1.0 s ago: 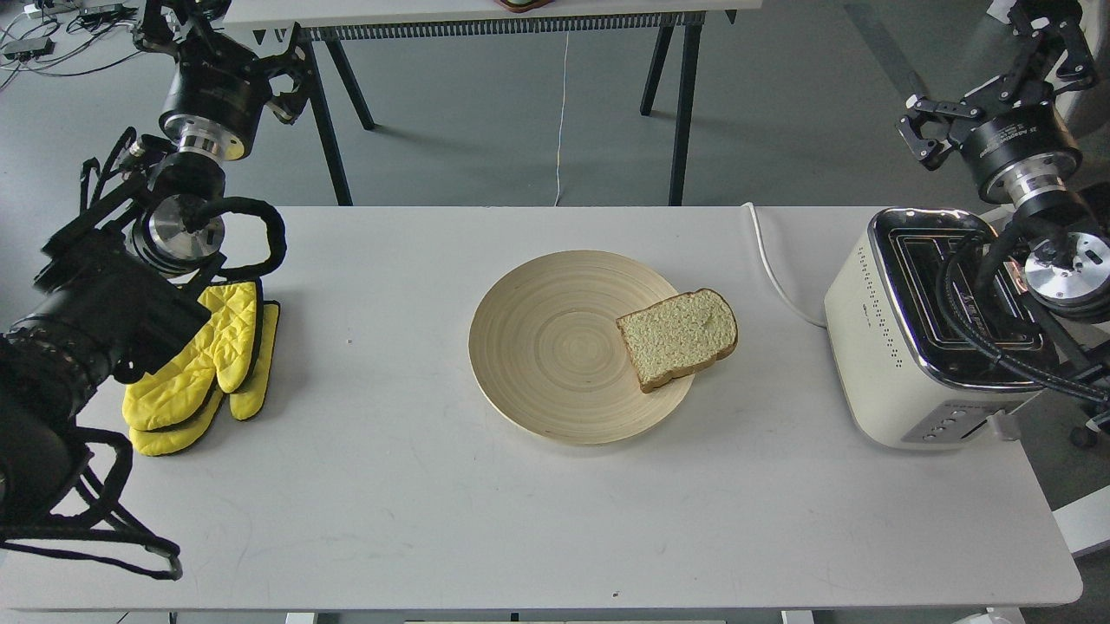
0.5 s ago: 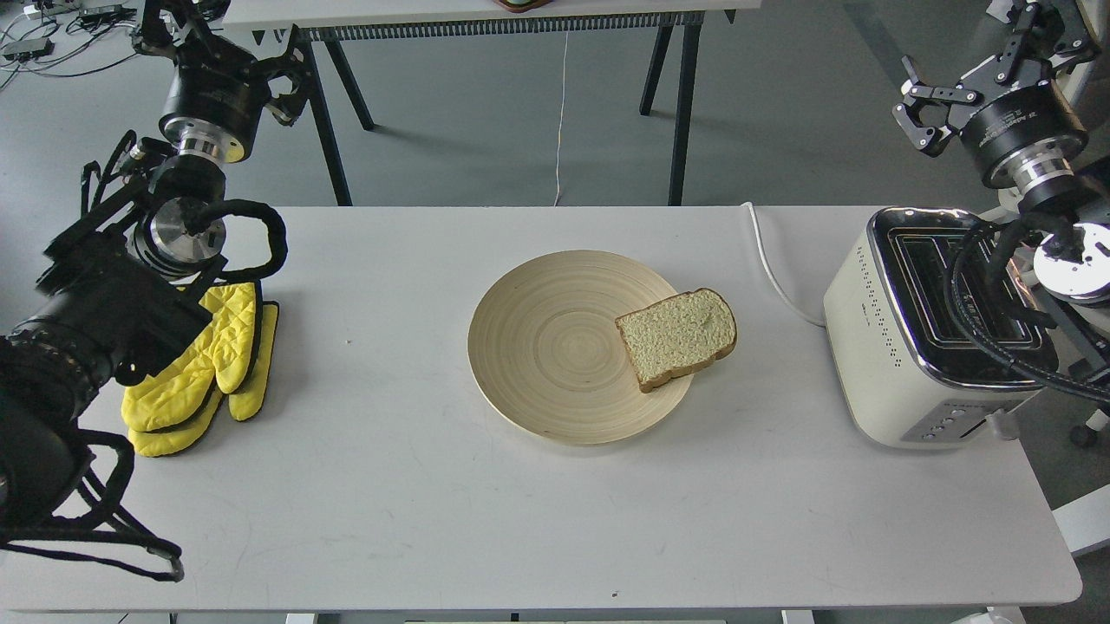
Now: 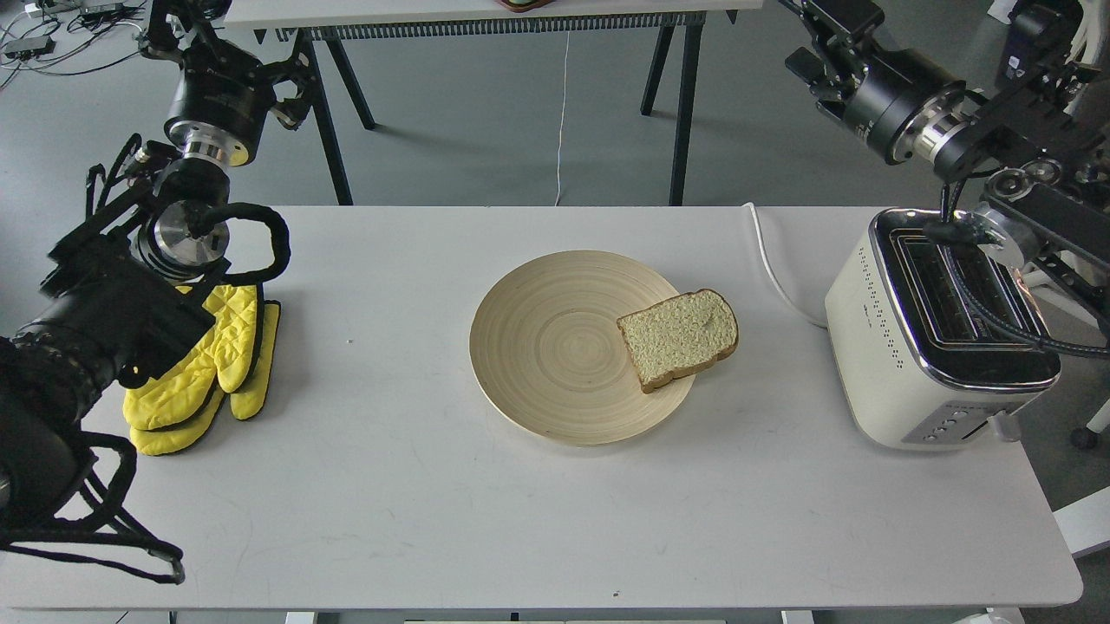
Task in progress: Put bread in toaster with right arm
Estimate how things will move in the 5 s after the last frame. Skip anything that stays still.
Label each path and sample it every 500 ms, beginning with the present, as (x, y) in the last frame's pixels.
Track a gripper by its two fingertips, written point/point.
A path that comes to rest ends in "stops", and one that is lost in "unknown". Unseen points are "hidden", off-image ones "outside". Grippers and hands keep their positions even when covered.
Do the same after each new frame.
slice of bread: (678, 338) (678, 338) (678, 338) (678, 338) (676, 336) (670, 313) (835, 242) (977, 203) (998, 253) (970, 258) (950, 277)
robot's right gripper: outside/(750, 33) (656, 171)/(709, 181) (633, 267)/(683, 273) (656, 283)/(703, 290) (675, 294)/(688, 297) (671, 264)/(673, 265) (814, 99)/(816, 100) (970, 130)/(973, 130) (984, 175)/(987, 175) (934, 182)/(1012, 183) (873, 24)/(919, 72)

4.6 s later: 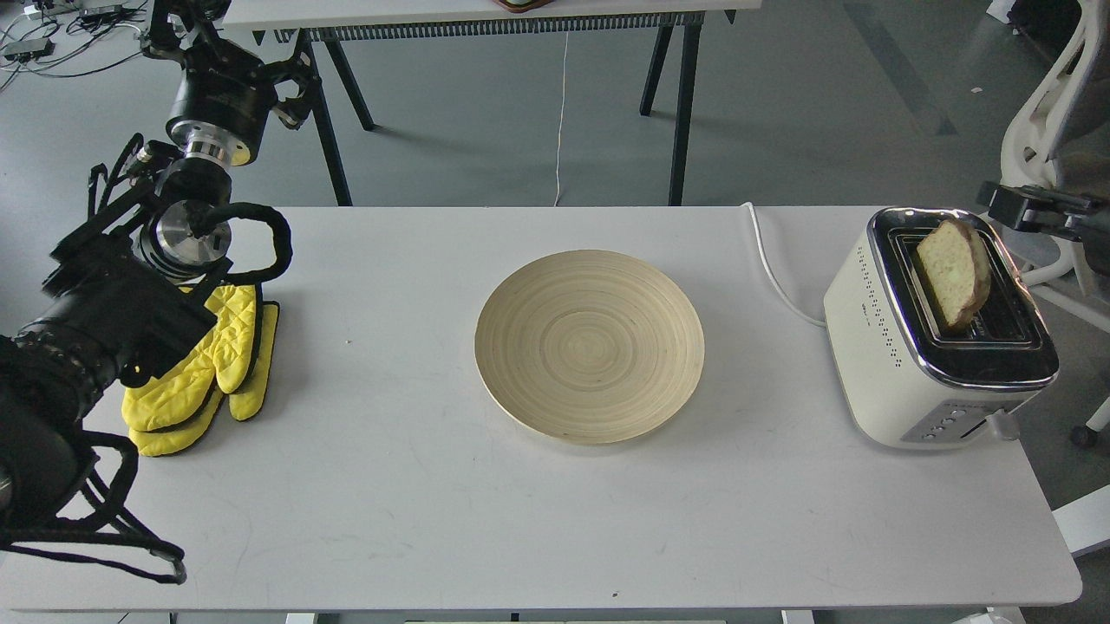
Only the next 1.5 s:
robot's right gripper: (925, 161)/(1000, 166) outside/(872, 55) outside outside/(807, 33)

